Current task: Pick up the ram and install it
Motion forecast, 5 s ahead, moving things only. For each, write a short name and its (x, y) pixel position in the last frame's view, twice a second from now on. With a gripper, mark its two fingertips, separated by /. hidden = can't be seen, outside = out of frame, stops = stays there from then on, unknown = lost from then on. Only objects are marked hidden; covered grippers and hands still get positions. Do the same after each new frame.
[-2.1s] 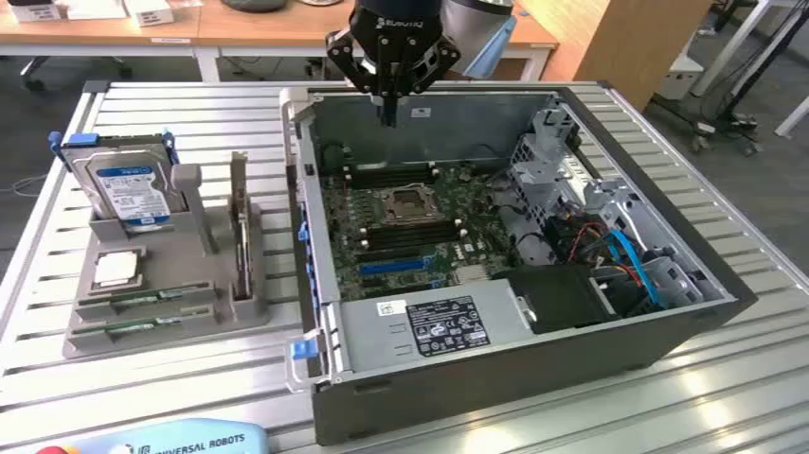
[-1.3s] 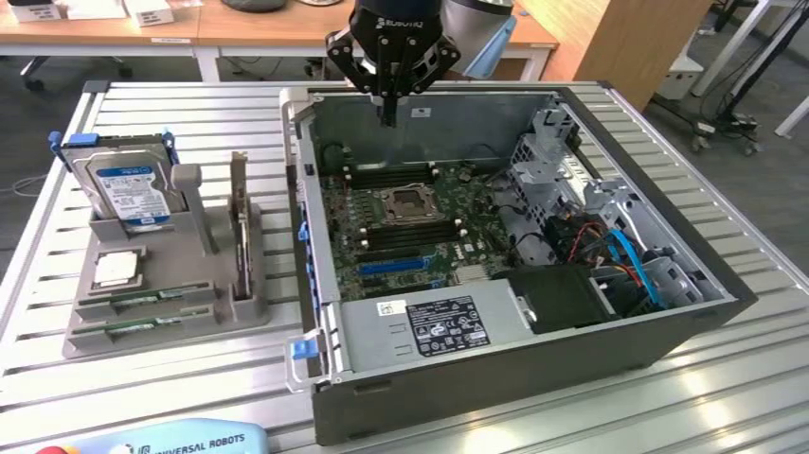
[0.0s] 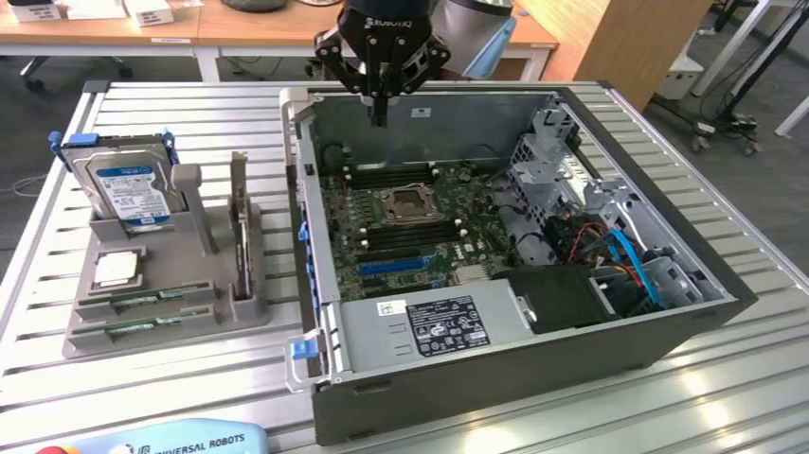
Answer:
gripper: (378, 121)/(378, 121) (369, 121)/(368, 121) (355, 122)/(355, 122) (341, 122)/(341, 122) (327, 123)/(327, 123) (312, 124)/(312, 124) (298, 124)/(298, 124) (283, 125)/(283, 125) (269, 126)/(269, 126) (257, 127)/(257, 127) (243, 127)/(243, 127)

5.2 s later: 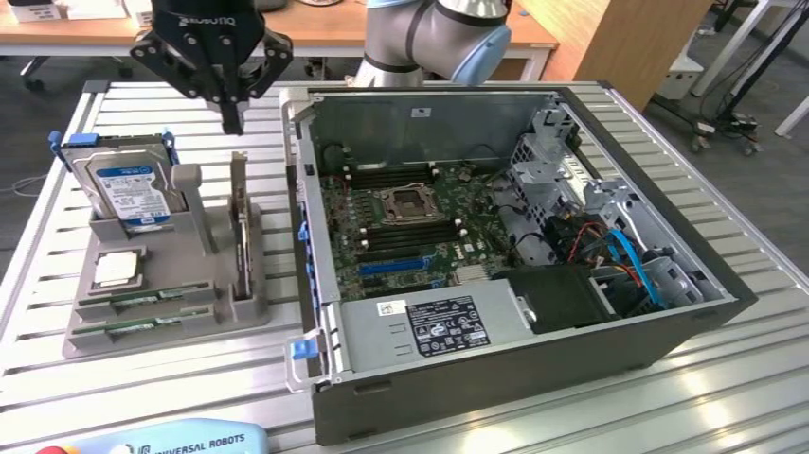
gripper: (236, 128)/(236, 128) (221, 129)/(221, 129) (205, 130)/(205, 130) (190, 131)/(189, 131) (175, 131)/(175, 131) (161, 132)/(161, 132) (146, 134)/(146, 134) (131, 135)/(131, 135) (128, 135)/(128, 135) (127, 137)/(127, 137) (126, 142)/(126, 142)

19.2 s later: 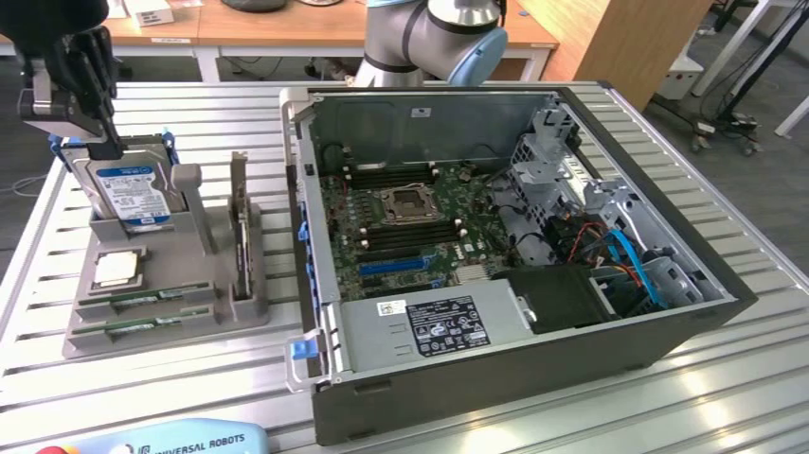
gripper: (109, 154)/(109, 154) (109, 154)/(108, 154) (109, 154)/(108, 154) (109, 154)/(108, 154) (111, 147)/(106, 162) (111, 145)/(105, 164) (112, 147)/(106, 166) (115, 151)/(109, 170) (117, 156)/(111, 175) (119, 160)/(113, 179) (121, 166)/(115, 185)

